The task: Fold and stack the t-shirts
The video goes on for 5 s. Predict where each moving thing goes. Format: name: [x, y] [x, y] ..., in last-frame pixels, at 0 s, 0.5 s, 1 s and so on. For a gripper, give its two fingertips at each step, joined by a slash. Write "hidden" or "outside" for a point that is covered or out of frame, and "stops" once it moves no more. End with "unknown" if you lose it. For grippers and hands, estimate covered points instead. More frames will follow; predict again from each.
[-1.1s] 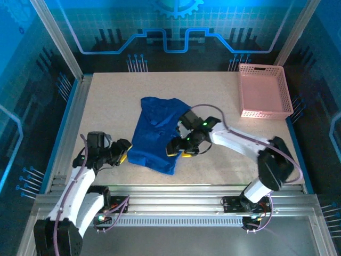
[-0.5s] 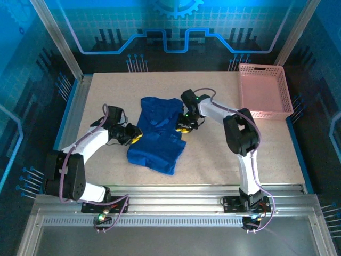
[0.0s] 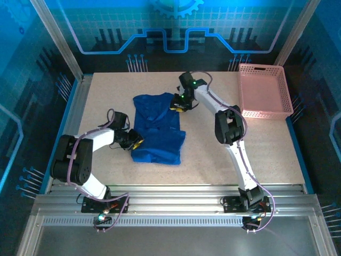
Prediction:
blue printed t-shirt: [158, 129] [158, 129] [158, 129] [157, 129] [156, 128] [157, 126] [157, 126] [157, 126] [157, 126] [157, 124] [158, 121]
robot's left gripper: [139, 145]/[142, 141] [134, 129]/[141, 121] [135, 136]/[142, 130] [139, 136]/[140, 135] [135, 131]/[135, 131] [135, 130]/[137, 128] [124, 120]/[134, 112] [130, 163]/[136, 156] [137, 159]/[142, 153] [136, 150]/[136, 150] [134, 154]/[134, 153]
robot's right gripper: [171, 109]/[176, 110] [182, 120]/[192, 123] [177, 136]/[186, 138] [179, 134]/[179, 134] [172, 128]/[172, 128] [175, 123]/[176, 123] [173, 126]/[183, 126] [176, 153]/[186, 154] [175, 155]/[184, 155] [178, 154]/[179, 154] [180, 152]/[180, 152]

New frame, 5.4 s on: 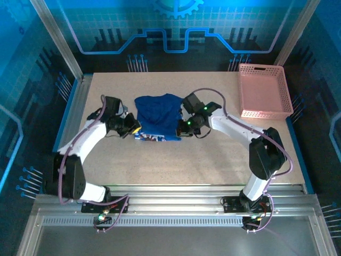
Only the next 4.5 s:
blue printed t-shirt: [158, 118] [159, 114] [159, 110] [159, 109] [159, 109] [160, 106] stops
robot's left gripper: [139, 128]/[140, 128] [140, 109]/[140, 109] [142, 100]/[142, 100] [137, 88]/[142, 79] [143, 89]/[144, 87] [147, 95]/[148, 93] [118, 80]/[123, 69] [102, 134]/[116, 125] [110, 123]/[126, 121] [107, 121]/[125, 119]
robot's right gripper: [179, 135]/[179, 135] [180, 114]/[181, 114] [180, 105]/[181, 105] [185, 82]/[190, 87] [172, 99]/[172, 99] [176, 98]/[177, 99] [187, 89]/[201, 94] [232, 141]/[251, 144] [226, 124]/[245, 124] [225, 120]/[243, 120]

